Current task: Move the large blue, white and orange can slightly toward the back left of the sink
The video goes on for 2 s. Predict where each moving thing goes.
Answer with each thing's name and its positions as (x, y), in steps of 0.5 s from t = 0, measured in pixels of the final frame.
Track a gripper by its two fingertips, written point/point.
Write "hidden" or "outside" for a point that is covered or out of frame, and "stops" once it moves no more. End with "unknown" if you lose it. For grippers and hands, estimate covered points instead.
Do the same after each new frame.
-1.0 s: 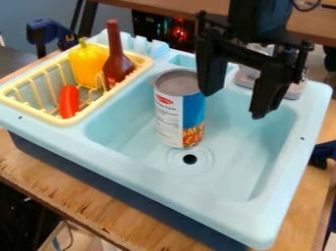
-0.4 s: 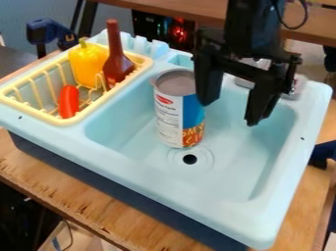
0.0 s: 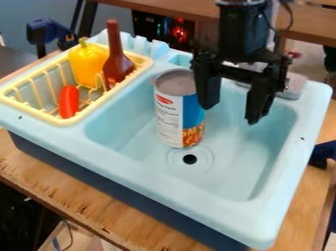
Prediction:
blue, white and orange can: (180, 108) (178, 107) (164, 97) (164, 96) (165, 99)
black robot gripper: (209, 106)/(253, 122) (202, 120)/(242, 132) (180, 111)/(218, 121) (159, 108)/(197, 114) (155, 108)/(195, 117)

